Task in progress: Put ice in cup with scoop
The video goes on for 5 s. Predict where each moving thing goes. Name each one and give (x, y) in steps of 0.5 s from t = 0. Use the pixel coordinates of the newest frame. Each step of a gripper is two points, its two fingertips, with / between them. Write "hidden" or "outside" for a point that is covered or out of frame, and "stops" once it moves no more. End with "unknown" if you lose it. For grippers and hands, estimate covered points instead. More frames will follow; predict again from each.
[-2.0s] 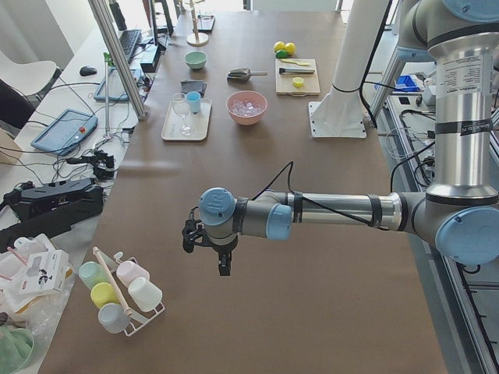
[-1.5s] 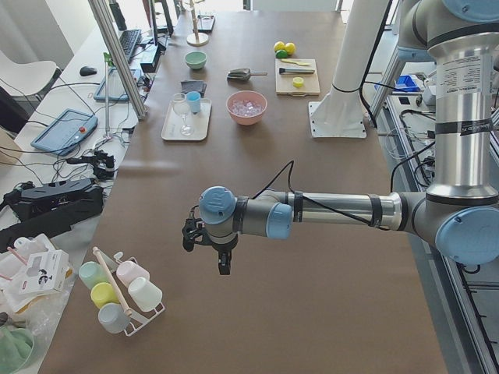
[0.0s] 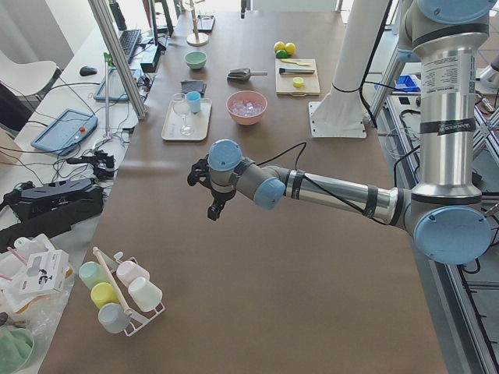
robot's left gripper: (217, 215)/(229, 194) (222, 188)/(239, 173) (232, 169)/(251, 159) (230, 158)/(249, 151) (234, 143)/(254, 139) (243, 134)/(261, 133) (239, 133)/(258, 131) stops
robot's right gripper: (244, 17)/(244, 11) (250, 34)/(252, 28) (258, 56)/(259, 48) (262, 65)/(263, 56) (263, 69)/(264, 60) (263, 72)/(264, 64) (262, 75)/(263, 68) (262, 75)/(263, 69) stops

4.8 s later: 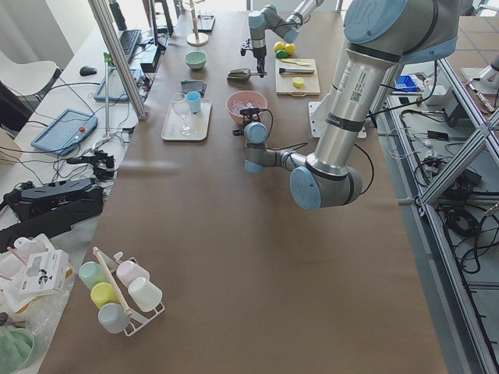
metal ice scoop: (243, 75) (240, 68) (237, 60) (234, 53) (236, 53) (240, 54) (246, 56) (253, 59) (256, 65) (259, 72) (262, 79)
robot's right gripper: (263, 75)/(264, 71) (264, 74)/(264, 72) (265, 65)/(265, 63) (255, 46)/(253, 44) (254, 41)/(252, 40) (257, 38)/(254, 37) (266, 35)/(263, 34) (269, 35)/(266, 34) (268, 43)/(265, 42) (273, 50)/(269, 49) (275, 53)/(272, 52)

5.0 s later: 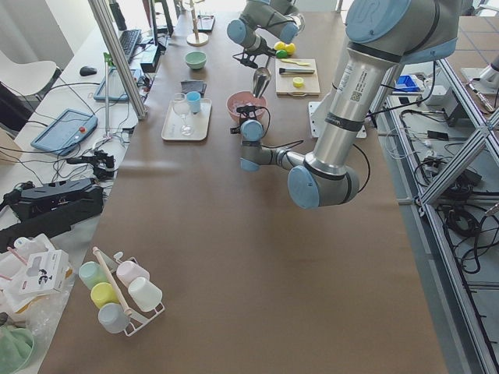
metal ice scoop: (262, 79) (261, 82) (259, 85) (258, 87) (255, 92) (254, 95) (253, 97) (253, 98) (254, 100) (256, 98) (258, 97)
robot's right gripper: (275, 53)/(272, 52) (275, 54)/(272, 53) (274, 56)/(271, 55) (272, 60)/(269, 59) (270, 66)/(267, 65) (269, 73)/(266, 72) (267, 73)/(264, 72) (265, 77)/(261, 76) stops

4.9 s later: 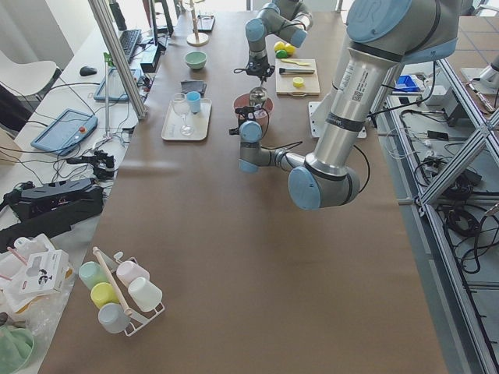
metal ice scoop: (258, 97) (259, 96) (260, 96) (258, 95) (256, 93) (252, 89) (248, 84) (242, 81) (236, 79) (230, 73) (222, 63)
robot's left gripper: (235, 131)/(253, 129) (235, 131)/(252, 129) (235, 131)/(252, 129) (234, 131)/(252, 129) (234, 131)/(251, 129) (233, 129)/(251, 127) (233, 127)/(251, 125) (234, 127)/(252, 125) (231, 130)/(249, 127) (233, 131)/(252, 127) (229, 151)/(247, 143)
robot's right gripper: (267, 77)/(263, 77) (266, 79)/(262, 79) (266, 80)/(262, 80) (266, 81)/(262, 81) (264, 79)/(260, 79) (260, 76)/(256, 76) (257, 75)/(253, 75) (255, 76)/(251, 75) (253, 75)/(250, 75) (249, 71)/(246, 70) (247, 63)/(246, 62)

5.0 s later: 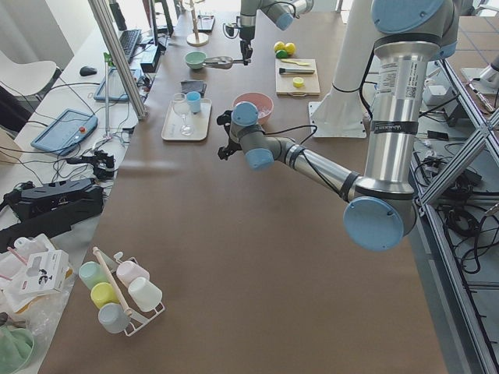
metal ice scoop: (221, 62) (221, 66) (220, 70) (219, 73) (216, 78) (213, 79) stops
robot's left gripper: (228, 153)/(247, 145) (225, 203)/(241, 186) (232, 255)/(239, 230) (238, 282)/(239, 254) (237, 286)/(237, 257) (235, 283)/(236, 255) (230, 275)/(230, 247) stops
robot's right gripper: (247, 63)/(246, 62) (243, 63)/(242, 61) (248, 64)/(247, 62) (245, 66)/(244, 64) (238, 71)/(237, 69) stops

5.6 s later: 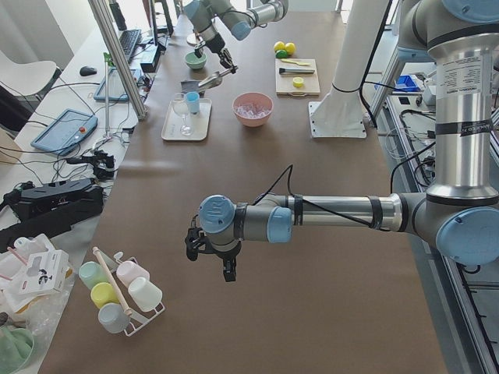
metal ice scoop: (213, 80) (225, 72) (237, 64) (243, 63) (244, 66) (245, 70) (246, 72) stops
robot's right gripper: (238, 68)/(238, 66) (255, 56)/(254, 54) (264, 53)/(264, 51) (264, 58)/(264, 56) (265, 64)/(265, 62) (267, 68)/(267, 66) (267, 71)/(267, 69) (267, 72)/(267, 70) (267, 73)/(267, 71) (267, 75)/(267, 69) (267, 74)/(267, 65)

